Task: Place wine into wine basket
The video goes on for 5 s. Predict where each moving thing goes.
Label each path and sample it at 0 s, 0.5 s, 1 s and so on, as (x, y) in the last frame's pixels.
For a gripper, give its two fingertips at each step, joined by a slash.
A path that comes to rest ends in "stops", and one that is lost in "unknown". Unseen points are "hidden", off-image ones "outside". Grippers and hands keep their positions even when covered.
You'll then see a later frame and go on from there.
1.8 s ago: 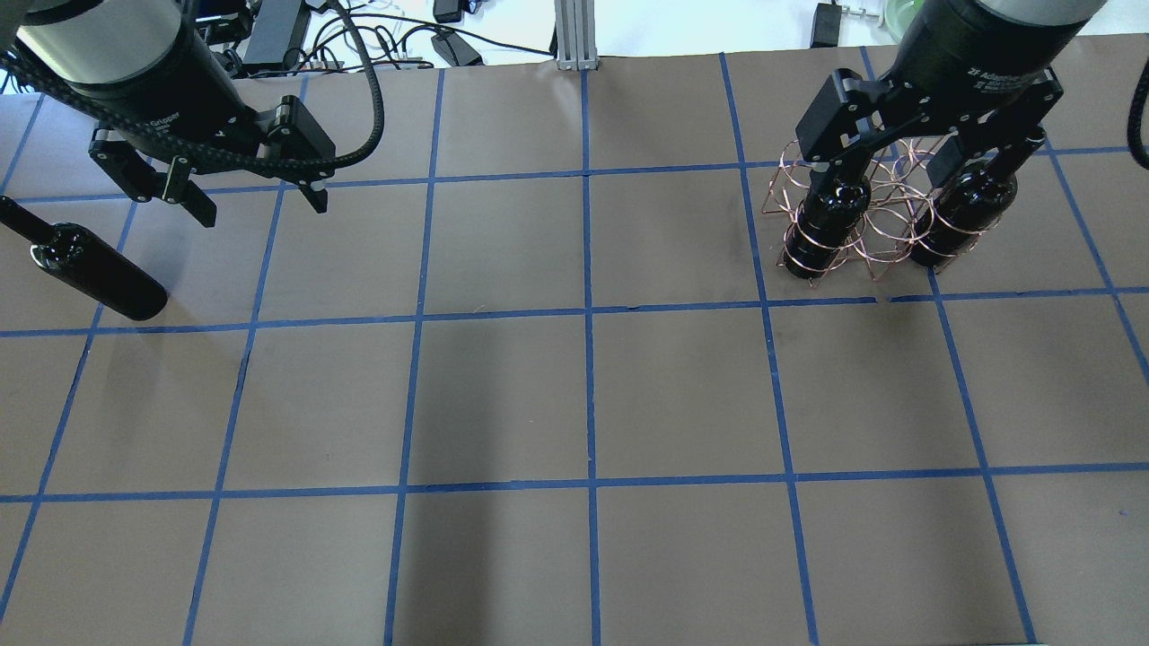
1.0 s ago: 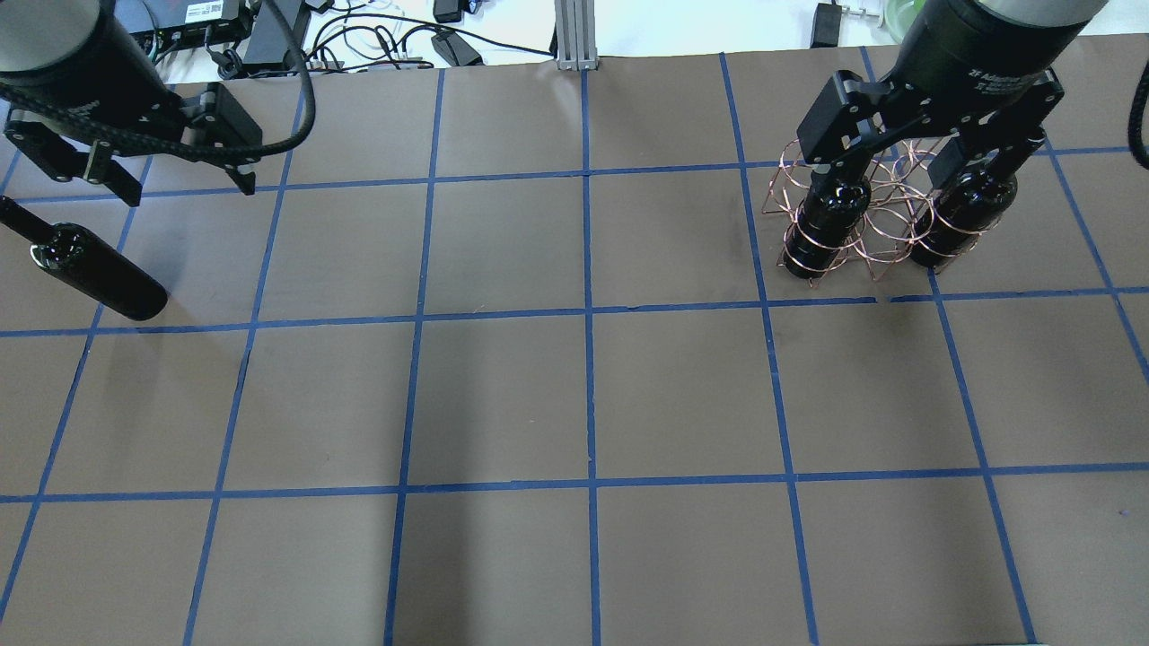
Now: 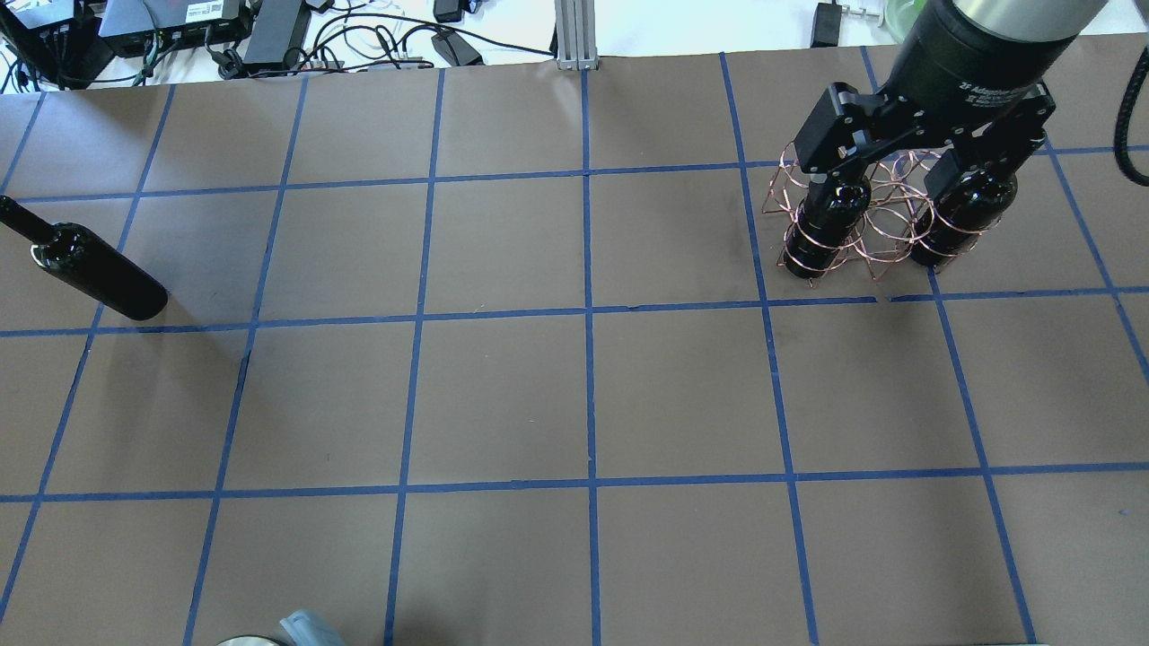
robot's left gripper: outside outside/(17, 212) outside/(20, 223) outside/(41, 225) (9, 214)/(54, 217) (19, 221)/(58, 223) (14, 223)/(54, 225) (12, 228)/(51, 229) (14, 228)/(49, 229) (21, 230)/(48, 231) (25, 230)/(46, 231)

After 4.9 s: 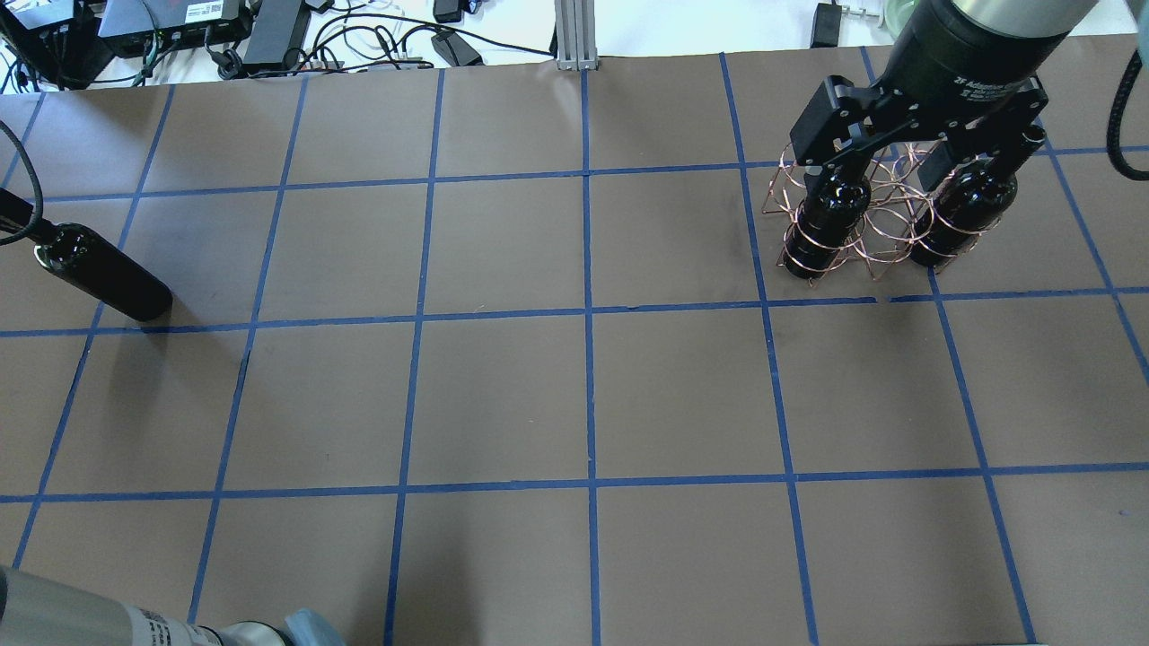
dark wine bottle: (95, 267) (87, 263) (79, 259) (130, 254) (232, 259) (325, 314) (417, 369) (456, 379) (459, 376) (463, 393) (470, 404)
robot's left gripper: (25, 230)/(46, 231) (25, 229)/(45, 230) (5, 220)/(27, 221) (40, 196)/(65, 199) (181, 212)/(208, 209) (336, 266)/(364, 259) (416, 335)/(444, 330) (422, 336)/(451, 332) (423, 346)/(452, 342) (426, 359)/(454, 355) (442, 367)/(471, 363)

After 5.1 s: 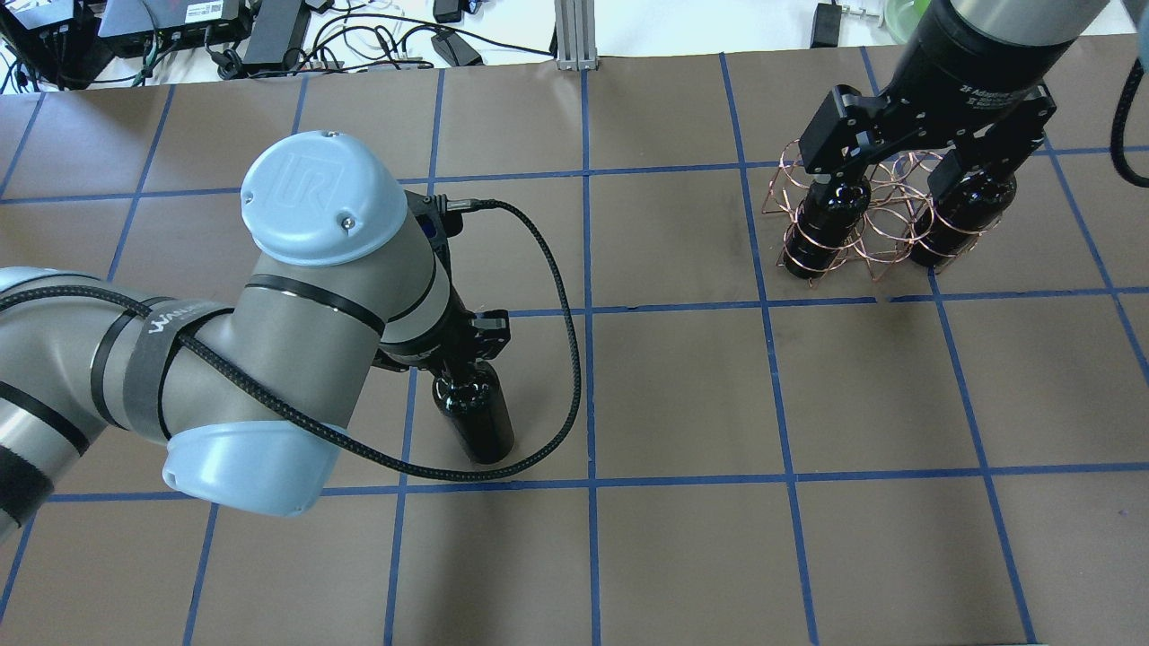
dark wine bottle: (470, 406) (460, 411) (455, 414) (452, 422) stops
robot's left gripper: (440, 369)/(469, 365) (430, 377)/(459, 374) (426, 380)/(456, 376) (423, 388)/(452, 385) (400, 375)/(456, 367) (353, 322)/(438, 310) (201, 246)/(297, 238) (22, 238)/(124, 232) outside/(60, 244) outside/(61, 266) outside/(62, 271)
robot's right gripper: (822, 194)/(929, 189) (840, 198)/(949, 189) (840, 211)/(949, 202) (839, 215)/(947, 206) (840, 216)/(947, 207) (840, 217)/(948, 208) (828, 213)/(936, 205) (699, 236)/(805, 228) (570, 267)/(671, 254) (488, 302)/(585, 295) (406, 321)/(496, 311)

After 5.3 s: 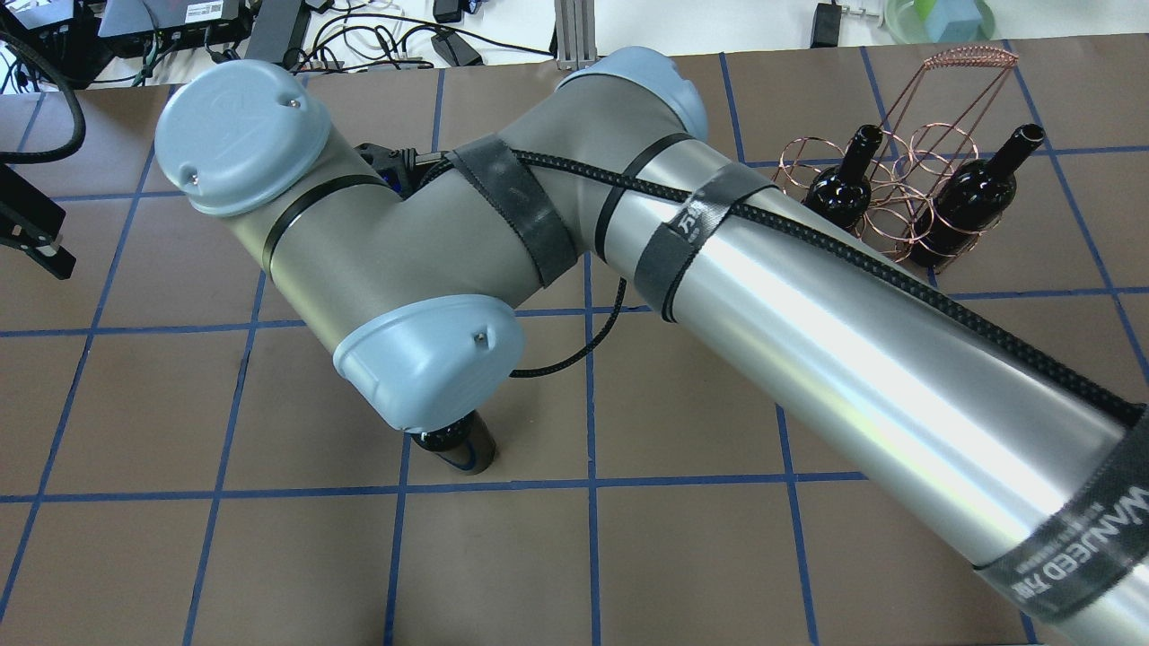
dark wine bottle: (449, 425) (449, 425) (449, 425) (449, 425) (449, 425) (449, 425) (449, 425) (439, 427) (489, 387) (557, 335) (625, 283)
robot's left gripper: outside/(64, 272) outside/(69, 277) outside/(71, 278) outside/(72, 278) outside/(72, 279) outside/(73, 278) outside/(82, 274) (57, 259)/(165, 245) (97, 256)/(206, 240) stops
robot's right gripper: (394, 337)/(482, 325) (391, 361)/(478, 349) (395, 374)/(473, 364) (394, 381)/(468, 372) (400, 388)/(453, 382) (403, 391)/(446, 386) (399, 396)/(444, 391) (401, 402)/(436, 398) (405, 396)/(436, 390) (485, 329)/(518, 321) (598, 249)/(631, 238)

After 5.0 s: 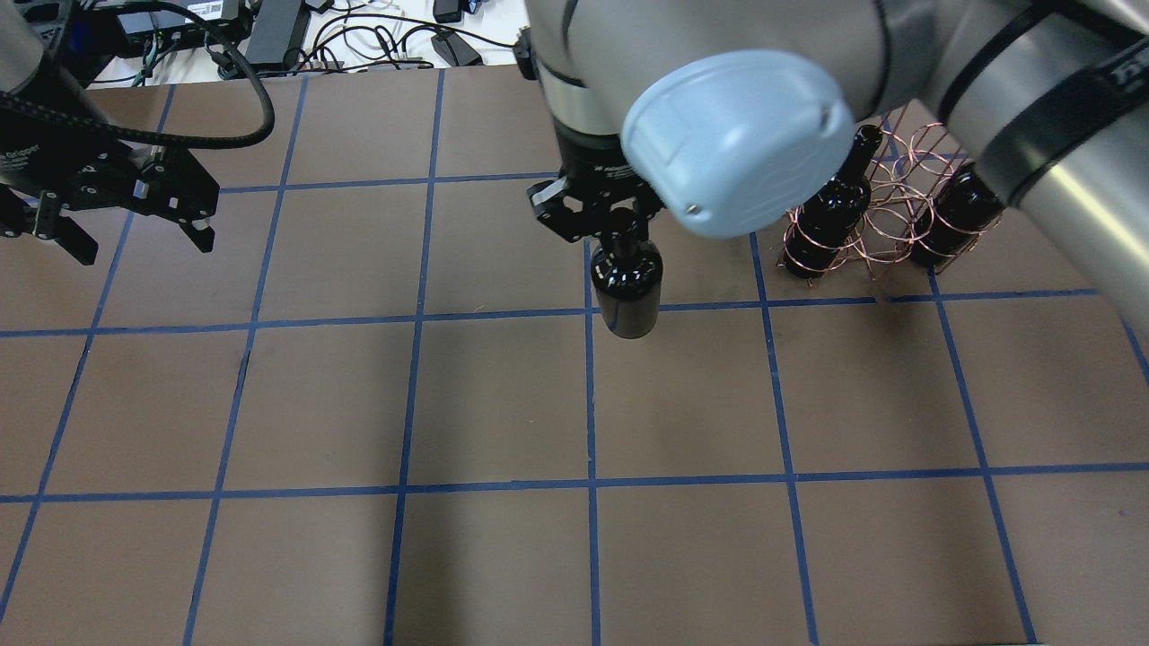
dark wine bottle: (627, 282) (764, 227) (888, 204) (974, 196) (982, 179) (961, 164) (944, 160) (936, 164) (932, 170) (928, 176) (921, 179)
robot's left gripper: (96, 257)/(204, 245) (134, 265)/(243, 248) (202, 276)/(310, 258) (211, 277)/(318, 259) (211, 278)/(318, 260) (214, 277)/(321, 260) (226, 275)/(331, 255) (224, 274)/(329, 255) (226, 274)/(331, 254) (231, 269)/(335, 253) (233, 265)/(337, 253)
robot's right gripper: (601, 247)/(633, 237) (758, 178)/(791, 165) (915, 140)/(947, 123) (1028, 133)/(1059, 113) (1038, 115)/(1065, 97) (1011, 99)/(1037, 82) (988, 99)/(1013, 83) (980, 99)/(1004, 84) (972, 107)/(995, 92) (967, 116)/(989, 101) (958, 119)/(979, 105)

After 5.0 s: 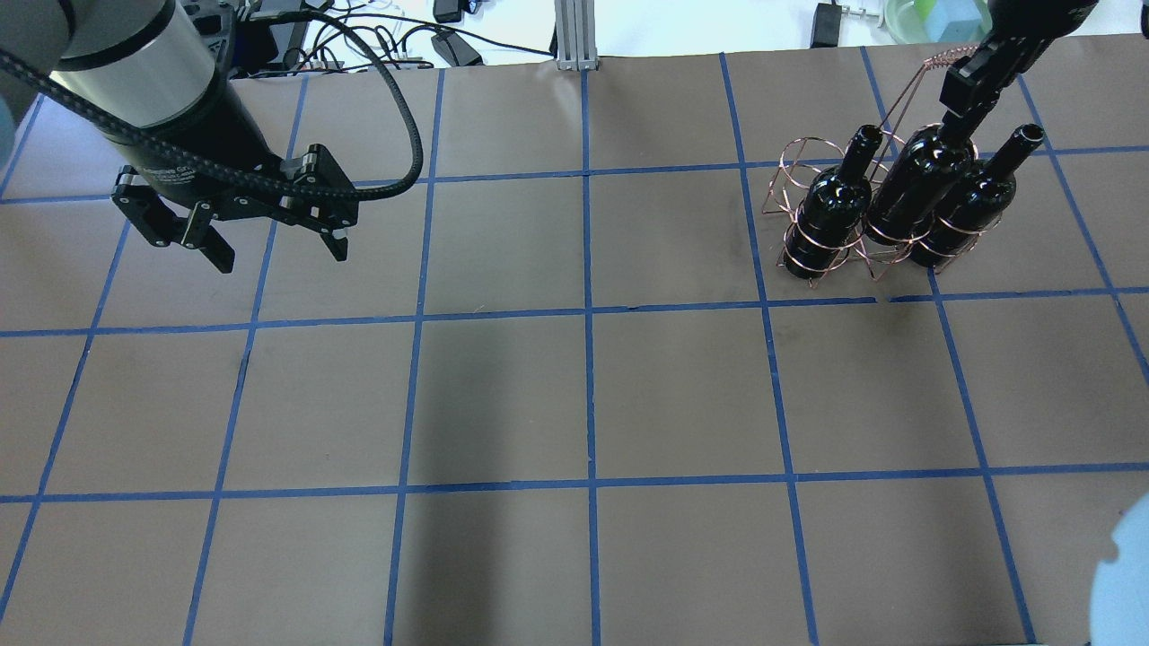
dark wine bottle: (921, 179) (918, 183) (910, 196) (908, 202) (904, 209) stops
robot's right gripper: (958, 119)/(979, 105) (952, 121)/(973, 107) (944, 135)/(965, 121) (940, 144)/(960, 130) (933, 156)/(952, 142) (934, 160)/(955, 143) (946, 149)/(1005, 107) (978, 136)/(1077, 110) (979, 148)/(1100, 160) (902, 161)/(1020, 174) (806, 179)/(912, 189)

